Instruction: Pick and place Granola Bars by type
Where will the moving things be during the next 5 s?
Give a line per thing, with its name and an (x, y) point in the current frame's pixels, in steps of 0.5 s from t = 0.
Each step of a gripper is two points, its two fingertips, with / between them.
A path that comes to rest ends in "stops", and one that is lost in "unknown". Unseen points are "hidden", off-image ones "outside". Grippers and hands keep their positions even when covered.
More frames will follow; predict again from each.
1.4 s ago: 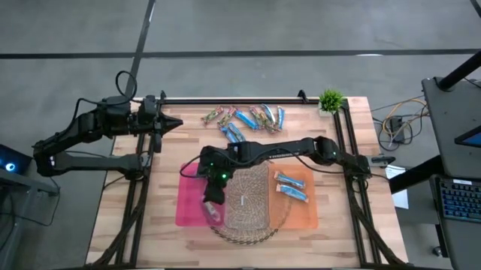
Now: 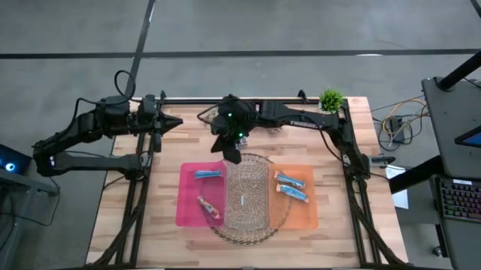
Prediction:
robot's left gripper: (183, 121)/(183, 121) (183, 119)/(183, 119) (183, 119)/(183, 119) (187, 116)/(187, 116) (203, 111)/(203, 111) (207, 103)/(209, 109) (208, 94)/(212, 101) (207, 90)/(211, 96) (210, 102)/(214, 107) (210, 111)/(214, 115) (209, 116)/(212, 120)
robot's right gripper: (213, 151)/(213, 151) (213, 138)/(213, 138) (231, 127)/(231, 127) (260, 125)/(260, 125) (273, 130)/(273, 130) stops

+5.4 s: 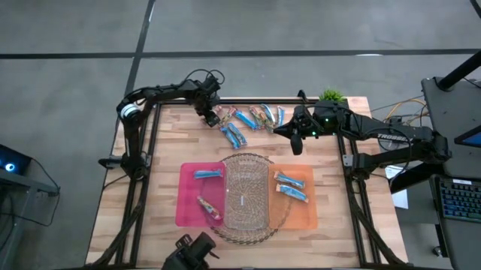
granola bar in green, pink and blue wrapper: (213, 115) (213, 115) (213, 115) (212, 115) (212, 115) (211, 115) (209, 115) (210, 113) (216, 118) (224, 125) (227, 136)
robot's left gripper: (208, 116)/(211, 120) (206, 113)/(209, 118) (207, 114)/(211, 118) (205, 117)/(209, 121) (206, 119)/(208, 121) (207, 121)/(208, 121) (205, 120)/(206, 120) (205, 119)/(206, 120) (207, 110)/(208, 111) (217, 122)/(217, 123) (227, 144)/(227, 145)

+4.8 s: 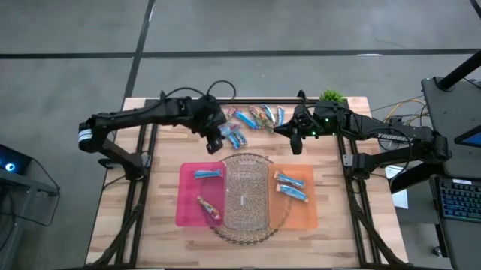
granola bar in green, pink and blue wrapper: (228, 129) (224, 145) (214, 158) (204, 168) (205, 179) (200, 193) stops
robot's left gripper: (223, 136)/(224, 137) (221, 157)/(221, 158) (207, 159)/(207, 160) (194, 172)/(194, 174) (196, 184)/(195, 185) (194, 183)/(194, 188) (198, 182)/(197, 188) (202, 179)/(202, 179) (219, 158)/(219, 158) (223, 138)/(223, 138) (213, 138)/(213, 138)

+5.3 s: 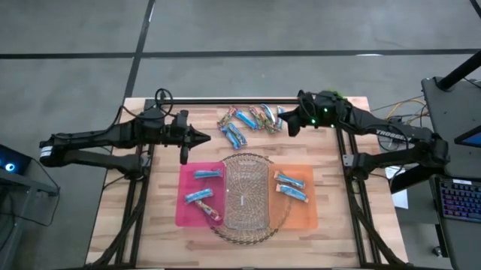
robot's right gripper: (278, 116)/(278, 116) (276, 107)/(276, 107) (273, 108)/(279, 107) (275, 108)/(287, 108) (276, 116)/(286, 116) (276, 119)/(286, 119) (278, 122)/(283, 122) (279, 119)/(281, 119) (276, 111)/(278, 110) (269, 128)/(270, 127) (267, 157)/(268, 156)

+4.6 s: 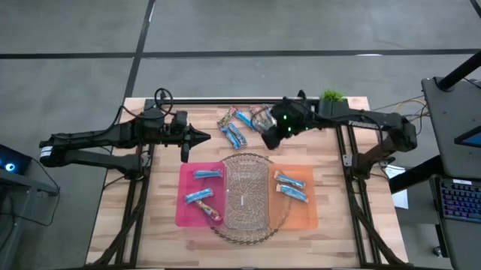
robot's left gripper: (210, 136)/(210, 136) (210, 136)/(210, 136) (210, 137)/(210, 137) (210, 137)/(210, 137) (210, 137)/(210, 137) (208, 135)/(208, 135) (208, 135)/(208, 135) (208, 134)/(208, 134) (210, 130)/(210, 130) (209, 114)/(209, 114) (216, 106)/(217, 109)
robot's right gripper: (268, 134)/(269, 133) (270, 163)/(271, 162) (296, 188)/(296, 187) (296, 197)/(297, 195) (294, 204)/(295, 198) (282, 188)/(284, 180) (277, 168)/(277, 167) (271, 148)/(271, 148) stops

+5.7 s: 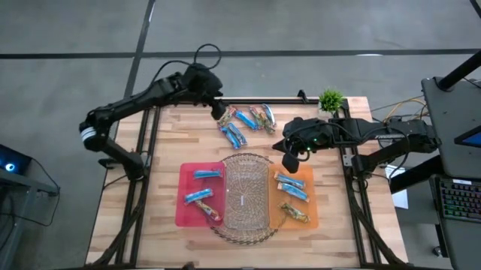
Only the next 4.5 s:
robot's left gripper: (223, 95)/(228, 103) (225, 98)/(232, 104) (224, 108)/(231, 114) (222, 112)/(229, 118) (222, 115)/(228, 121) (218, 119)/(225, 125) (220, 119)/(227, 124) (219, 122)/(225, 128) stops

